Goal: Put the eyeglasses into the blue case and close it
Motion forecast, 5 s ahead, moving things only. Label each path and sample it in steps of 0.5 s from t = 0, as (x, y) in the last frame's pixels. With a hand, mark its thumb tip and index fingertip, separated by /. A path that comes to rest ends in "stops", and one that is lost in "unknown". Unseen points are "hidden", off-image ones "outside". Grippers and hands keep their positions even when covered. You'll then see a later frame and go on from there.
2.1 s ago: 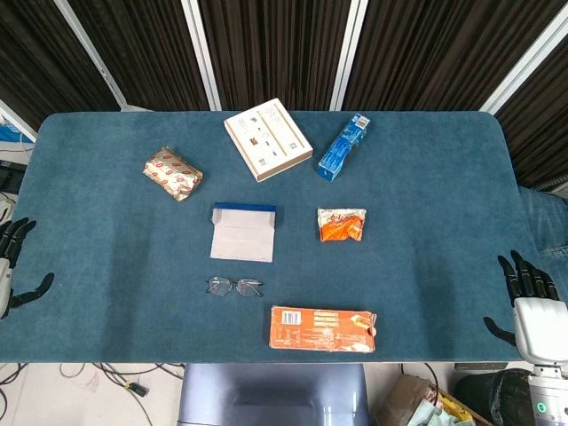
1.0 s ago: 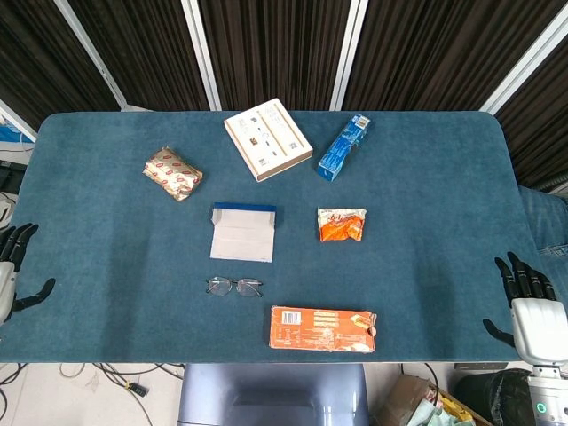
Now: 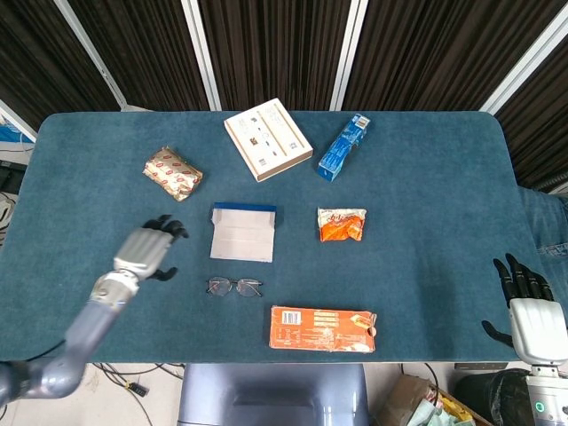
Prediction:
eyeglasses: (234, 287) (234, 287) (234, 287) (234, 287) (235, 287) (235, 287) (234, 287) (232, 287) (231, 278) (234, 263) (239, 243)
left robot hand: (176, 269)/(187, 236) (225, 286)/(237, 264) (233, 287)/(242, 272) (233, 287)/(239, 276) (233, 287)/(238, 278) (233, 288)/(238, 279) (232, 288)/(237, 279) (230, 288)/(235, 279) (228, 279)/(234, 270) (229, 266)/(235, 253) (234, 246)/(238, 234)

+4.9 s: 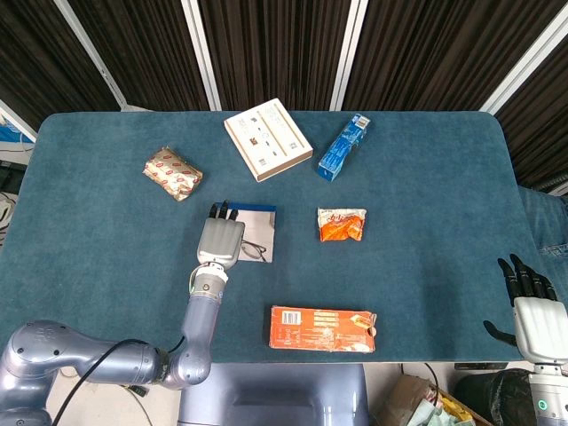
eyeglasses: (240, 247) (238, 230) (242, 228) stops
left robot hand: (234, 249)/(239, 237) (233, 233)/(236, 220) (236, 231)/(239, 220) (237, 230)/(240, 219) (237, 228)/(241, 212) (236, 230)/(244, 203) (230, 239)/(240, 207) (221, 265)/(234, 229) (226, 264)/(237, 229) (231, 258)/(241, 223) (234, 255)/(243, 221)

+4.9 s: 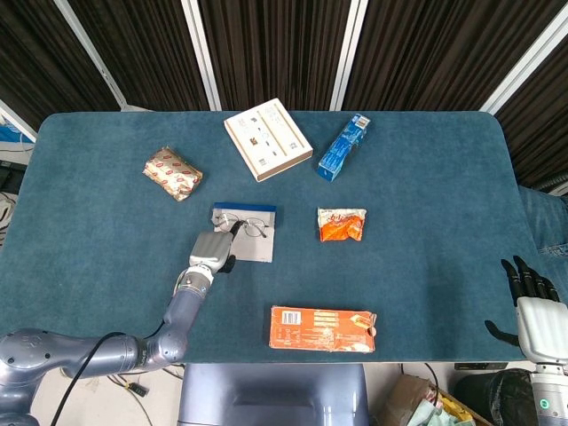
eyeglasses: (240, 225) (241, 222) (242, 218) (242, 217) (242, 217) (242, 217) (242, 217) (242, 216) stops
left robot hand: (234, 256)/(243, 221) (233, 253)/(241, 219) (233, 248)/(240, 214) (237, 247)/(243, 213) (226, 262)/(237, 223) (219, 271)/(234, 228) (228, 267)/(244, 226) (230, 264)/(250, 227) (231, 261)/(251, 226) (231, 259)/(250, 227) (231, 255)/(249, 224)

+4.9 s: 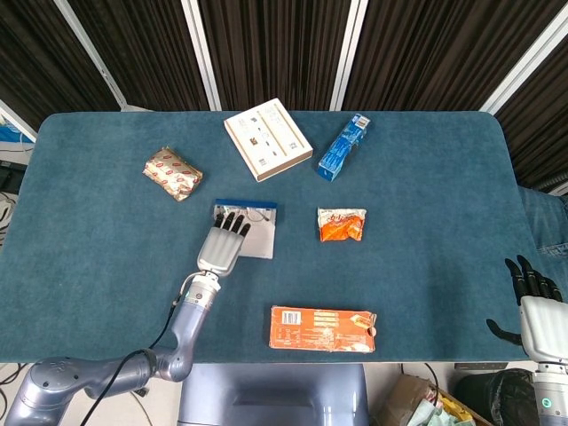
eyeglasses: (243, 213) (245, 209) (245, 208) (245, 208) (245, 208) (245, 208) (236, 222) (232, 228) (237, 225) (239, 223) (242, 222)
blue glasses case: (244, 228) (245, 221) (246, 214) (247, 212) (247, 212) (247, 215) (234, 224) (231, 228) (237, 225) (240, 223) (242, 222)
left robot hand: (231, 256)/(249, 225) (232, 247)/(247, 220) (233, 233)/(245, 208) (234, 231)/(245, 211) (231, 231)/(242, 212) (229, 235)/(240, 215) (212, 237)/(220, 218) (213, 240)/(220, 220) (220, 236)/(225, 210) (223, 231)/(225, 198) (226, 226)/(227, 192)

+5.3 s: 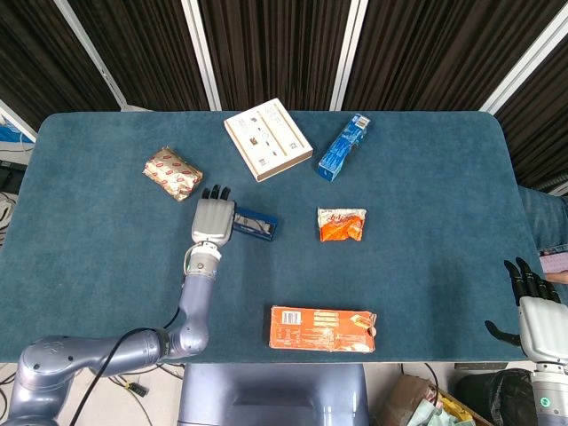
left robot hand: (227, 224)/(228, 189) (228, 221)/(228, 185) (226, 220)/(232, 183) (233, 224)/(240, 179) (234, 231)/(246, 194) (236, 232)/(250, 200) (237, 232)/(249, 201) (235, 232)/(246, 201) (234, 232)/(247, 198) (217, 230)/(229, 193) (160, 246)/(169, 201)

